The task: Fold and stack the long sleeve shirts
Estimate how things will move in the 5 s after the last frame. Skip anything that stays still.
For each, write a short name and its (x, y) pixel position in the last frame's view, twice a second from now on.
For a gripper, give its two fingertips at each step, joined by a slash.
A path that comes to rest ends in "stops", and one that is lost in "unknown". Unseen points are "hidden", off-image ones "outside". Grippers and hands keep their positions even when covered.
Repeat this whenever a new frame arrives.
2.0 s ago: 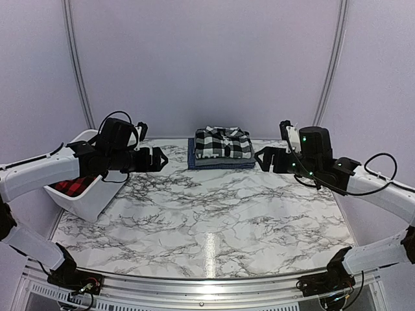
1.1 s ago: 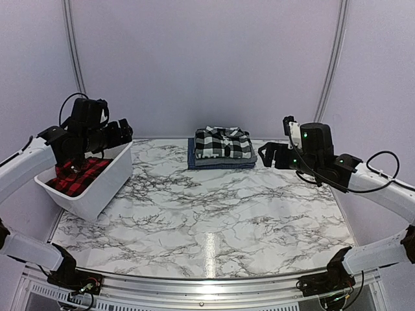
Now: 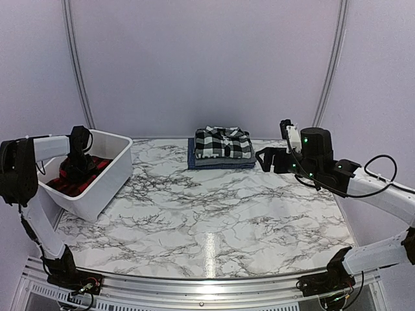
red and black plaid shirt: (78, 177) (80, 176) (99, 144) (118, 111) (161, 120) (230, 168) (239, 205) (239, 216) (238, 217) (238, 217) (241, 223)
robot's left gripper: (79, 180)/(91, 173) (85, 162)/(85, 162) (95, 114)/(95, 114) (129, 63)/(129, 63) (195, 73)/(195, 73) (245, 110)/(245, 110) (255, 174)/(260, 176) (221, 173)/(232, 176) (194, 184)/(206, 184) (185, 207)/(196, 208) (197, 210)/(206, 211)
robot's right gripper: (257, 154)/(279, 154) (256, 154)/(278, 154) (253, 147)/(275, 148) (254, 140)/(277, 142) (265, 135)/(290, 137) (282, 127)/(307, 131) (281, 143)/(307, 145) (266, 178)/(290, 178) (258, 177)/(281, 176) (202, 193)/(225, 180) (226, 217)/(243, 206)

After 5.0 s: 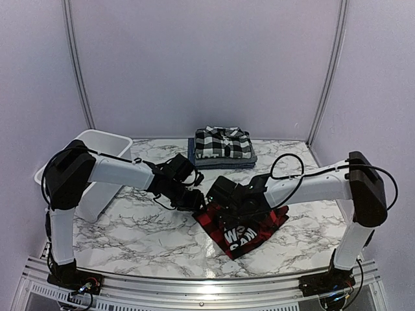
red and black plaid shirt: (241, 224) (242, 211) (232, 197) (231, 203) (217, 223) (217, 224) (215, 225) (215, 224) (216, 219) (214, 209) (216, 213)
robot's left gripper: (197, 210)/(206, 211) (199, 209)/(199, 209) (170, 166)/(170, 166) (182, 181)/(182, 181) (190, 237)/(193, 239) (203, 204)/(214, 210) (207, 219)/(223, 228) (222, 222)/(232, 228) (203, 188)/(203, 188) (170, 139)/(170, 139) (193, 149)/(193, 149)
robot's right gripper: (226, 217)/(243, 206) (249, 190)/(251, 190) (259, 143)/(259, 143) (268, 168)/(278, 167) (261, 182)/(280, 180) (263, 196)/(277, 195) (280, 211)/(281, 211) (276, 205)/(276, 205) (272, 189)/(272, 189) (250, 163)/(256, 163) (241, 146)/(260, 145)

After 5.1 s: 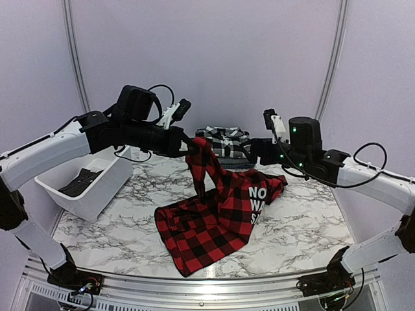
red and black plaid shirt: (217, 214) (216, 220) (216, 219) (216, 218) (220, 218) (225, 218) (229, 218) (230, 217) (235, 211) (242, 196) (245, 189)
robot's left gripper: (199, 151)/(199, 151) (229, 171)/(229, 171) (239, 173)/(239, 173) (249, 159)/(249, 159) (234, 159)/(240, 158) (184, 186)/(194, 188) (177, 209)/(187, 213) (183, 214)/(184, 214) (174, 166)/(174, 166) (117, 95)/(117, 95) (106, 96)/(106, 96)
robot's right gripper: (240, 146)/(259, 145) (232, 158)/(248, 153) (237, 169)/(247, 165) (238, 172)/(252, 167) (268, 165)/(268, 165) (307, 171)/(307, 171) (315, 169)/(315, 169) (315, 169)/(315, 169) (324, 162)/(324, 162) (345, 152)/(345, 152) (344, 141)/(344, 141)

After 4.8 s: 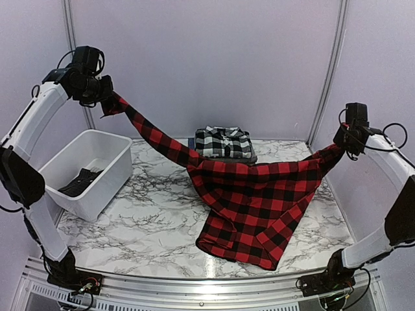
red and black plaid shirt: (245, 193) (244, 180) (245, 194) (245, 198) (245, 199) (245, 199) (244, 201) (235, 216) (234, 219) stops
robot's left gripper: (106, 94)/(106, 94) (99, 87)/(99, 87) (144, 126)/(144, 126) (147, 134)/(147, 134) (152, 147)/(152, 147) (154, 149)/(154, 149) (155, 149)/(155, 149) (151, 149)/(156, 149) (139, 145)/(158, 144) (175, 172)/(194, 172) (184, 199)/(202, 199)
robot's right gripper: (346, 141)/(346, 141) (340, 130)/(340, 130) (309, 145)/(325, 150) (277, 152)/(300, 154) (238, 203)/(253, 199) (223, 229)/(235, 225) (210, 228)/(210, 228) (160, 240)/(164, 237) (202, 232)/(214, 225) (241, 243)/(252, 240) (241, 251)/(252, 248)

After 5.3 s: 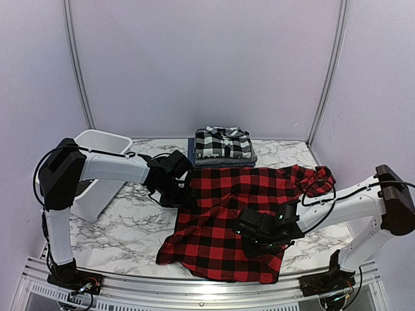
red and black plaid shirt: (234, 219) (235, 219) (237, 219) (238, 219) (238, 220) (239, 220) (238, 222) (237, 233) stops
robot's left gripper: (178, 206)/(196, 207) (173, 203)/(191, 204) (163, 199)/(181, 199) (159, 198)/(177, 198) (159, 198)/(177, 198) (168, 199)/(186, 199) (183, 209)/(200, 209) (171, 216)/(188, 218) (172, 187)/(191, 188) (162, 169)/(177, 168) (187, 169)/(203, 171)
robot's right gripper: (246, 249)/(255, 247) (260, 247)/(260, 247) (293, 242)/(293, 242) (314, 225)/(314, 225) (310, 207)/(319, 211) (248, 221)/(259, 221) (228, 242)/(237, 239) (234, 263)/(243, 258) (243, 175)/(254, 175) (227, 165)/(240, 163) (225, 180)/(236, 177)

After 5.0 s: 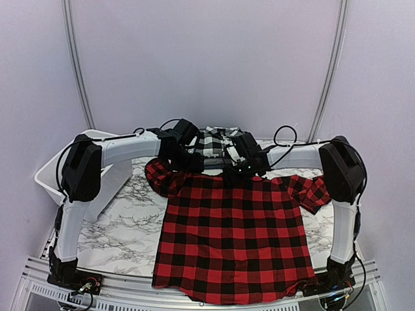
robot's left gripper: (186, 168)/(202, 170) (197, 182)/(201, 183) (192, 206)/(192, 206) (185, 220)/(185, 220) (185, 221)/(185, 221) (186, 221)/(186, 221) (186, 221)/(186, 221) (185, 221)/(185, 221) (182, 221)/(188, 222) stops
robot's right gripper: (224, 179)/(236, 175) (230, 183)/(230, 183) (234, 205)/(234, 205) (231, 203)/(242, 201) (228, 178)/(241, 173) (231, 188)/(243, 181) (236, 189)/(238, 188) (243, 157)/(243, 157) (238, 157)/(252, 152) (268, 171)/(279, 171) (281, 200)/(290, 203)

